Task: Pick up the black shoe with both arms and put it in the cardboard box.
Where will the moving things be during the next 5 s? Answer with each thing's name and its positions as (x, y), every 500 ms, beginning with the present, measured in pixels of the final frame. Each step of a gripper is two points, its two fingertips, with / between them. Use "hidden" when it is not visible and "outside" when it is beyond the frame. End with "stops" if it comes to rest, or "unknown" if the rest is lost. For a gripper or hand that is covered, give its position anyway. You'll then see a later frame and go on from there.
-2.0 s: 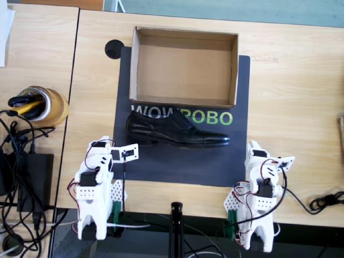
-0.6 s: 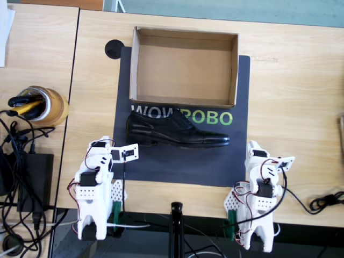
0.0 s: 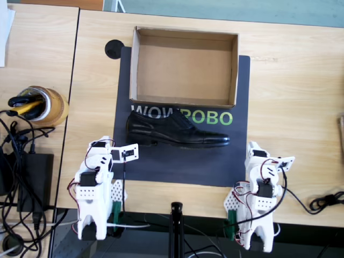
robot's left gripper: (110, 133)/(110, 133) (110, 133)/(110, 133) (110, 133)/(110, 133) (109, 132)/(109, 132) (105, 128)/(105, 128) (108, 128)/(108, 128) (117, 133)/(117, 133) (121, 137)/(121, 137) (129, 145)/(126, 165) (134, 143)/(127, 170) (144, 137)/(136, 163)
robot's right gripper: (254, 145)/(254, 144) (254, 145)/(254, 145) (254, 145)/(254, 145) (255, 143)/(255, 143) (259, 139)/(259, 139) (248, 141)/(248, 141) (240, 144)/(240, 143) (233, 148)/(233, 148) (233, 151)/(227, 138) (231, 155)/(220, 133) (226, 154)/(212, 131)

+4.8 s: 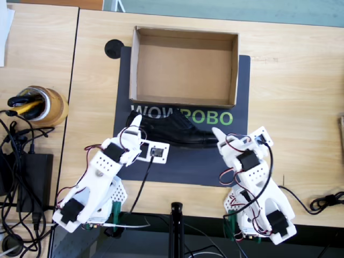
black leather shoe: (176, 130) (177, 130) (177, 129) (176, 126) (176, 115) (178, 99) (181, 83) (183, 71) (183, 63) stops
robot's left gripper: (141, 139)/(132, 165) (146, 137)/(137, 162) (149, 135)/(141, 153) (150, 132)/(142, 149) (144, 121)/(138, 137) (143, 99)/(138, 115) (146, 83)/(142, 100) (149, 70)/(145, 88) (150, 67)/(147, 84) (150, 68)/(147, 85) (143, 76)/(141, 98)
robot's right gripper: (228, 155)/(215, 132) (222, 153)/(209, 132) (220, 151)/(213, 140) (219, 148)/(213, 138) (218, 136)/(213, 127) (225, 117)/(221, 107) (227, 102)/(225, 92) (227, 87)/(226, 77) (226, 80)/(224, 71) (226, 80)/(224, 68) (231, 86)/(228, 68)

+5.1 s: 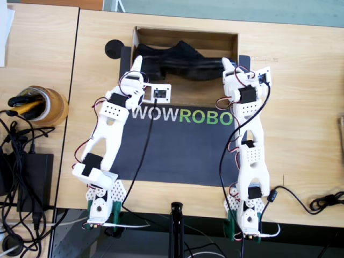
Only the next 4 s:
robot's left gripper: (144, 78)/(141, 102) (136, 77)/(135, 95) (116, 90)/(116, 90) (99, 119)/(99, 119) (99, 131)/(99, 131) (101, 130)/(101, 130) (106, 133)/(106, 133) stops
robot's right gripper: (230, 85)/(227, 63) (234, 83)/(232, 67) (251, 91)/(251, 91) (277, 120)/(278, 120) (287, 154)/(287, 154) (286, 156)/(286, 156) (269, 142)/(269, 142) (258, 146)/(258, 146) (258, 146)/(258, 146)

